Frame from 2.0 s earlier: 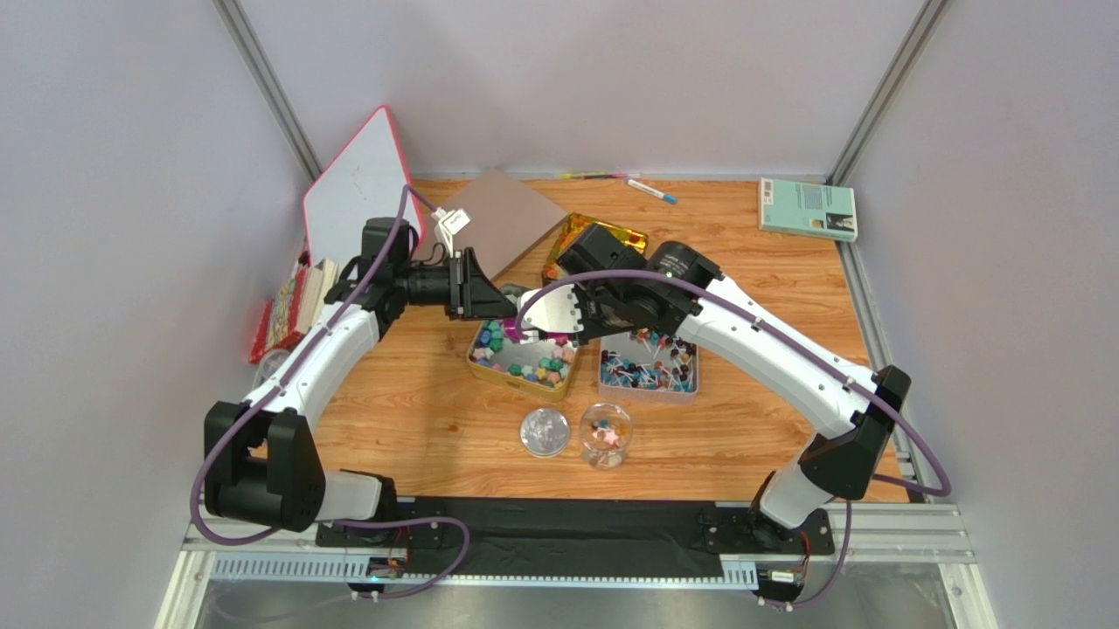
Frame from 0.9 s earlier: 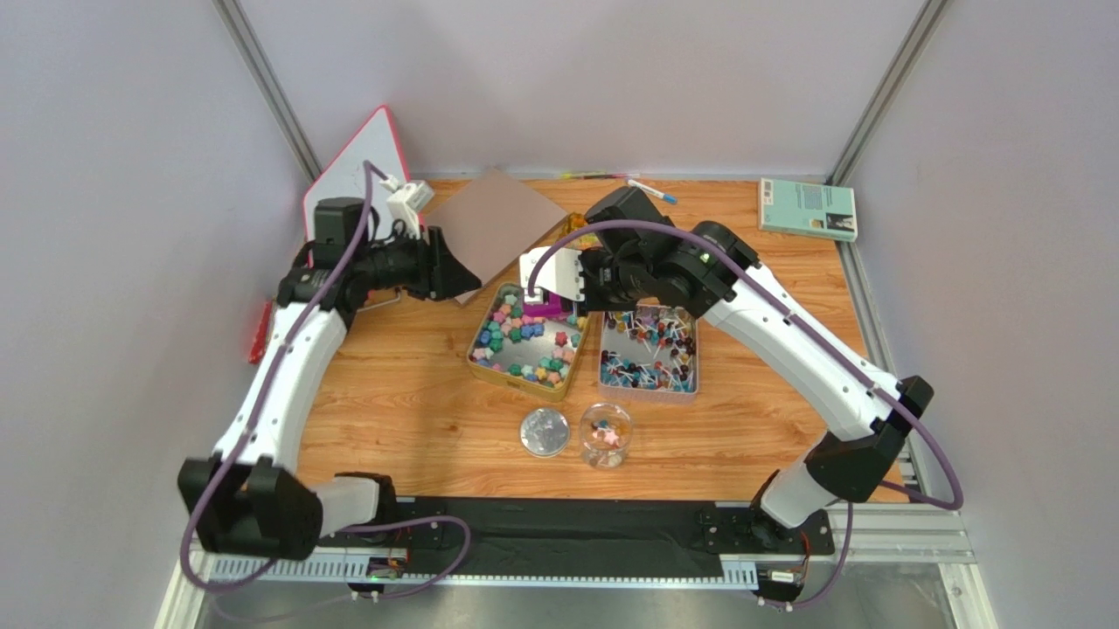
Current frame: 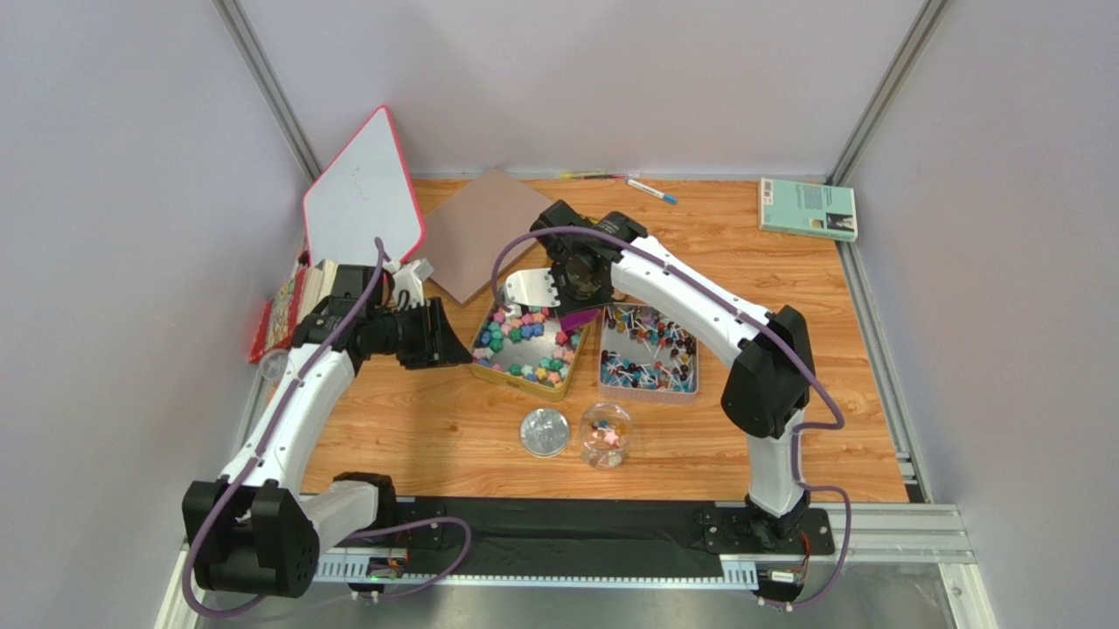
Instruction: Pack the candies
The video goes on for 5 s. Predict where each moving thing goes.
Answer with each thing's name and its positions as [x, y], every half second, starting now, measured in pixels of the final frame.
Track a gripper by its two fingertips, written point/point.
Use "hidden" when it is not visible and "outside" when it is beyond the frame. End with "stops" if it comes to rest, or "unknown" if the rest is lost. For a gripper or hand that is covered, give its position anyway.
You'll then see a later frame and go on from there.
purple scoop: [581, 318] [560, 323] [541, 328] [529, 336] [518, 341] [520, 337] [527, 335] [528, 335] [525, 335] [523, 338] [539, 327]
robot's left gripper: [457, 361]/[471, 358] [454, 367]/[468, 363] [448, 363]/[461, 358] [441, 360]/[454, 355] [431, 352]/[446, 346] [425, 350]/[441, 344] [420, 334]/[435, 328] stops
robot's right gripper: [596, 301]/[593, 291] [586, 298]/[582, 289] [572, 300]/[567, 292] [557, 304]/[550, 296] [542, 317]/[536, 310] [542, 323]/[537, 314] [556, 333]/[552, 325] [558, 333]/[554, 325] [556, 332]/[552, 323] [557, 338]/[553, 329] [568, 336]/[565, 326]

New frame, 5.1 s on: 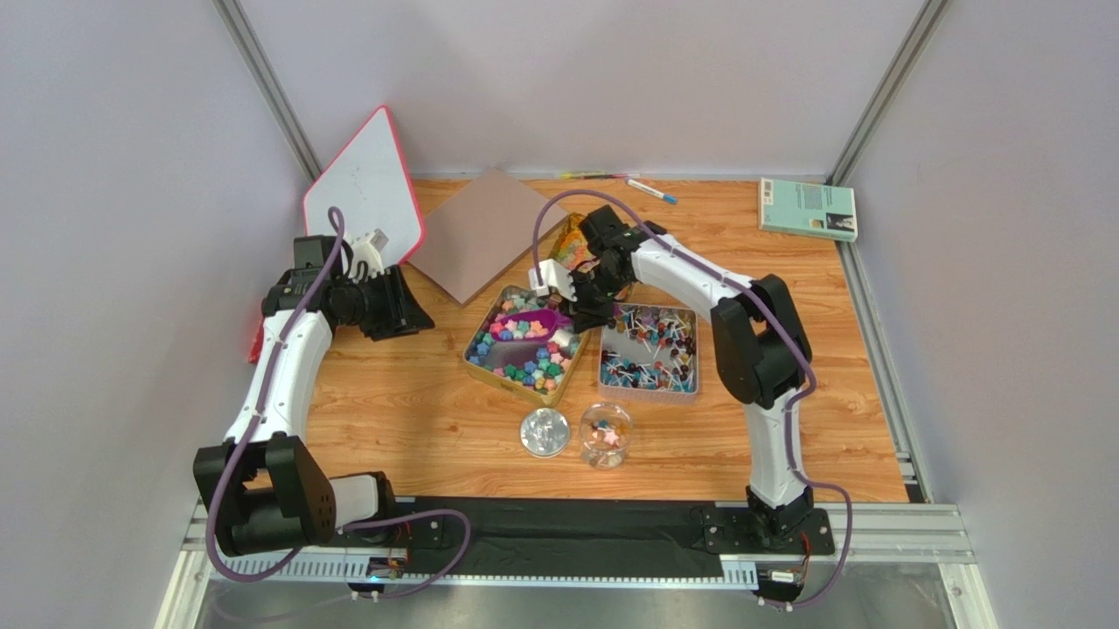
purple scoop: [544, 323] [554, 316] [638, 359] [652, 394] [646, 404] [637, 392] [677, 354] [681, 344] [685, 353] [670, 356] [650, 355]
robot's left gripper: [417, 329]/[433, 323] [417, 327]/[434, 322] [420, 315]/[457, 316] [424, 314]/[464, 334] [416, 285]/[458, 309] [429, 266]/[471, 286] [450, 294]/[486, 312] [449, 303]/[486, 319] stops
robot's right gripper: [576, 330]/[574, 320] [589, 327]/[588, 316] [686, 359]/[683, 346] [707, 379]/[701, 366] [700, 378]/[694, 366] [688, 358]/[682, 345] [740, 335]/[735, 323] [731, 302]/[723, 292] [728, 313]/[719, 305] [711, 322]/[704, 313] [695, 338]/[688, 329]

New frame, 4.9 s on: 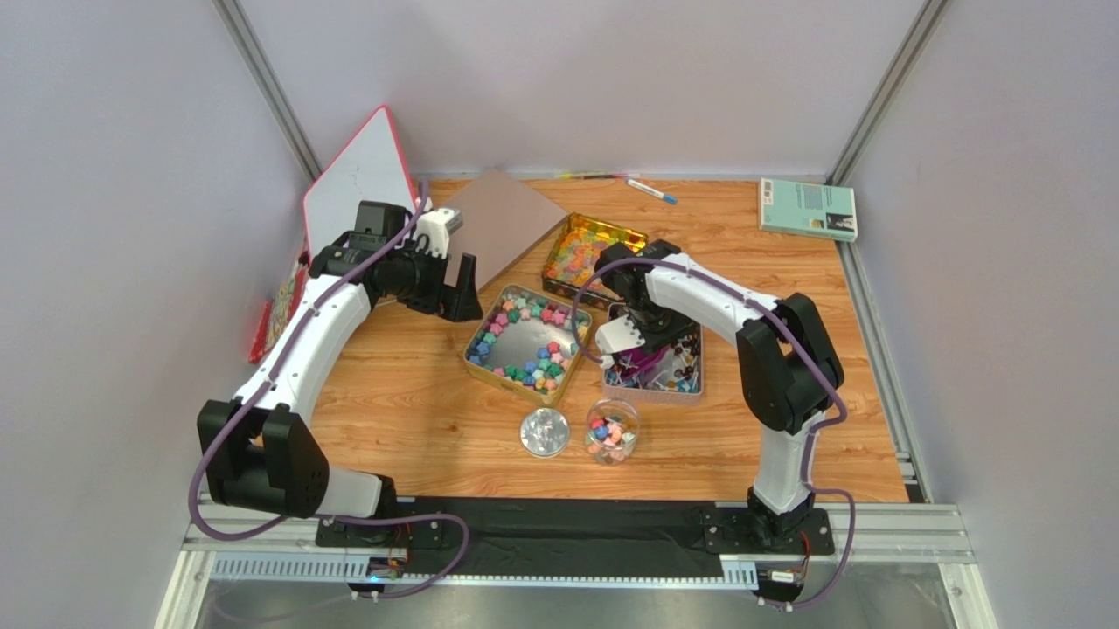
purple scoop: [652, 355] [640, 355] [633, 355] [630, 356] [635, 359] [652, 390] [646, 405] [621, 396] [581, 346] [569, 333] [555, 301]
tin of lollipops: [652, 351] [636, 355] stops
robot's left gripper: [442, 302]/[481, 314] [441, 302]/[480, 312] [440, 304]/[479, 314] [436, 302]/[475, 314] [429, 296]/[469, 309] [400, 282]/[445, 304] [390, 278]/[437, 300] [387, 278]/[435, 300] [466, 278]/[490, 291] [504, 296]/[524, 304] [505, 299]/[527, 304]
robot's right gripper: [694, 330]/[687, 321] [675, 337]/[669, 328] [672, 348]/[668, 338] [669, 361]/[667, 351] [684, 346]/[682, 334] [727, 361]/[721, 350] [714, 357]/[706, 346] [697, 351]/[688, 340] [656, 313]/[652, 299] [643, 331]/[642, 317] [614, 310]/[614, 296]

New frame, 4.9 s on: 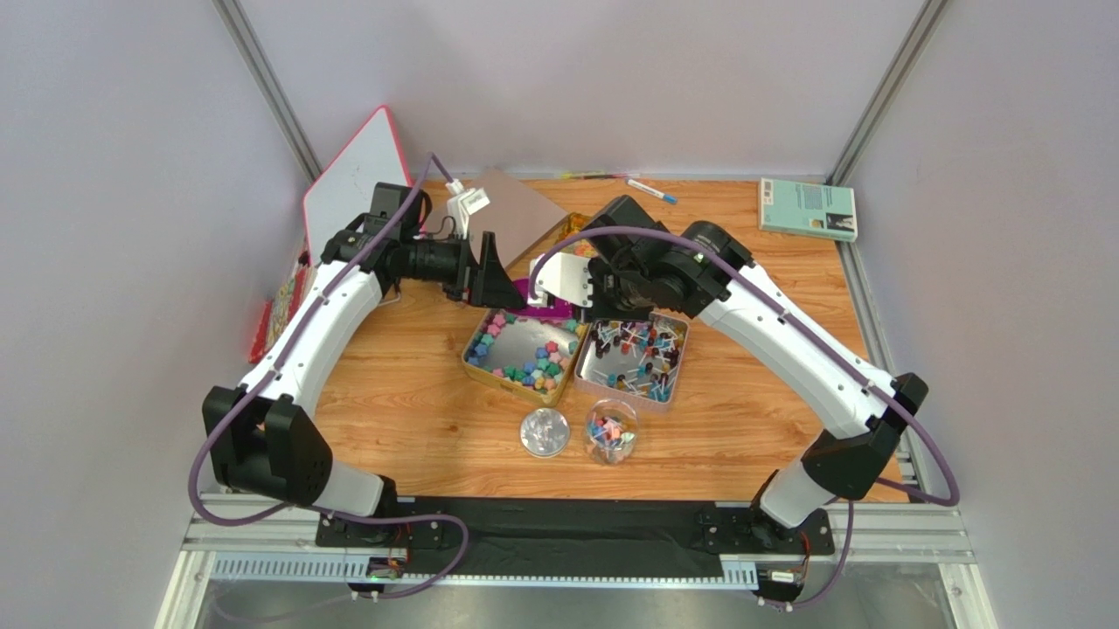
purple scoop: [553, 301] [571, 302] [617, 259] [633, 235] [630, 240] [628, 244] [622, 247] [610, 261] [593, 273] [582, 272] [577, 269]
robot's left gripper: [505, 298]/[527, 304] [509, 295]/[532, 299] [448, 267]/[488, 286] [438, 294]/[478, 315] [437, 297]/[477, 317] [431, 295]/[472, 315] [423, 298]/[465, 317] [419, 303]/[461, 323] [407, 303]/[451, 321] stops
robot's right gripper: [615, 307]/[615, 294] [630, 311]/[630, 297] [662, 257]/[663, 245] [682, 211]/[679, 200] [671, 210]/[665, 201] [671, 211]/[664, 203] [661, 212]/[655, 204] [657, 224]/[651, 216] [635, 241]/[629, 234] [622, 248]/[616, 240] [614, 255]/[610, 246]

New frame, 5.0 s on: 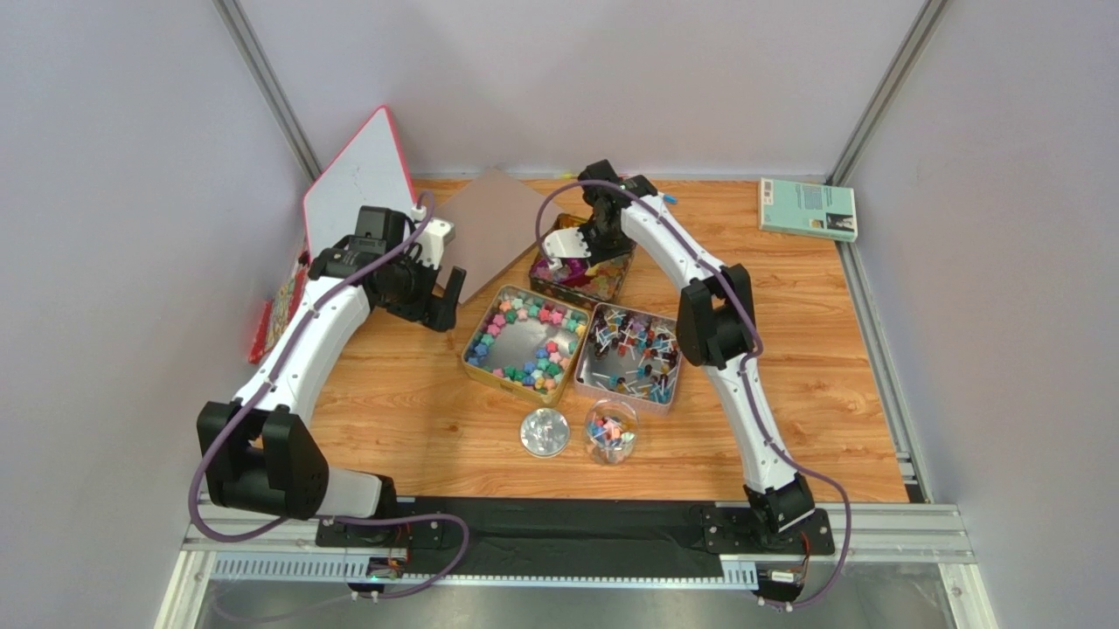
purple scoop: [577, 269] [581, 262] [591, 231] [616, 289] [631, 395] [633, 402] [629, 399] [651, 368] [661, 341] [643, 324] [631, 340]
robot's left gripper: [410, 307]/[453, 323] [410, 293]/[452, 312] [404, 278]/[447, 297] [420, 288]/[463, 300] [414, 288]/[457, 303] [407, 300]/[451, 316] [404, 299]/[448, 316] [403, 297]/[448, 315] [407, 304]/[451, 322] [413, 319]/[455, 336] [415, 326]/[457, 343]
robot's right gripper: [614, 256]/[610, 247] [618, 269]/[615, 260] [629, 245]/[628, 236] [671, 276]/[667, 264] [699, 357]/[692, 346] [708, 358]/[700, 348] [703, 349]/[695, 339] [697, 329]/[689, 318] [715, 311]/[708, 301] [697, 290]/[691, 280] [680, 302]/[675, 292]

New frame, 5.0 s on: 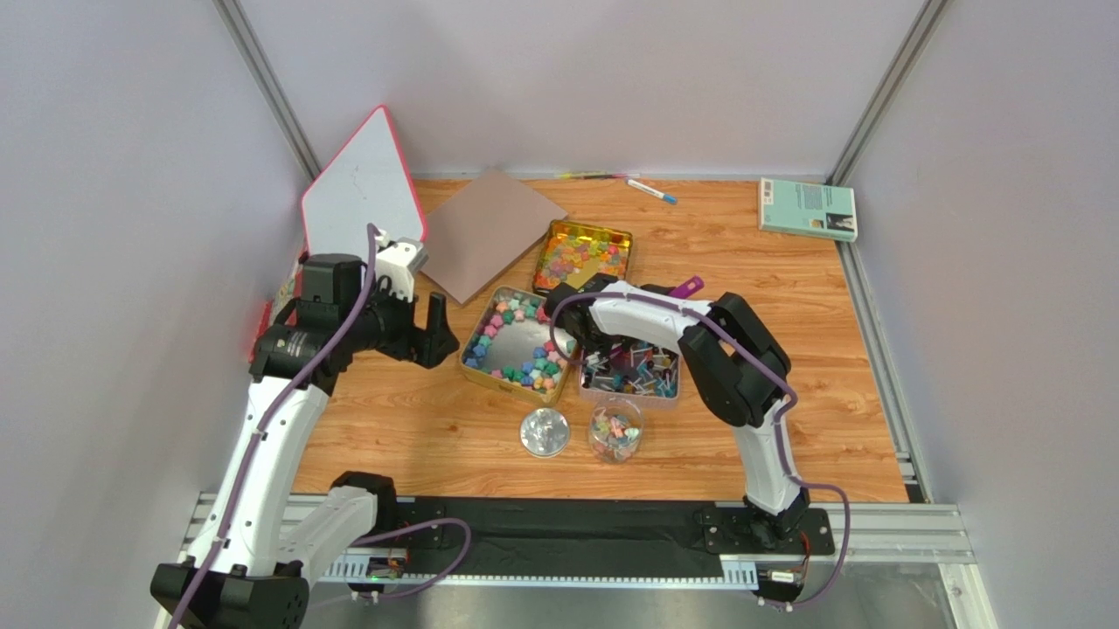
purple scoop: [631, 339] [621, 358] [605, 370] [602, 369] [633, 356] [599, 307] [570, 293] [553, 297] [551, 292] [574, 285] [607, 243]
tin of lollipops: [631, 358] [621, 363] [605, 370] stops
robot's left gripper: [415, 326]/[457, 343] [416, 329]/[458, 344] [411, 329]/[453, 341] [410, 321]/[452, 331] [414, 319]/[455, 330] [481, 279]/[503, 282] [509, 285]/[529, 289] [513, 285]/[534, 288] [508, 285]/[532, 287] [506, 283]/[532, 286] [434, 251]/[475, 273]
robot's right gripper: [680, 302]/[675, 292] [672, 329]/[665, 320] [647, 336]/[640, 327] [652, 350]/[648, 340] [710, 328]/[704, 317] [675, 295]/[674, 282] [643, 293]/[643, 280] [625, 299]/[624, 286] [613, 287]/[612, 274] [621, 295]/[621, 280] [638, 245]/[641, 234]

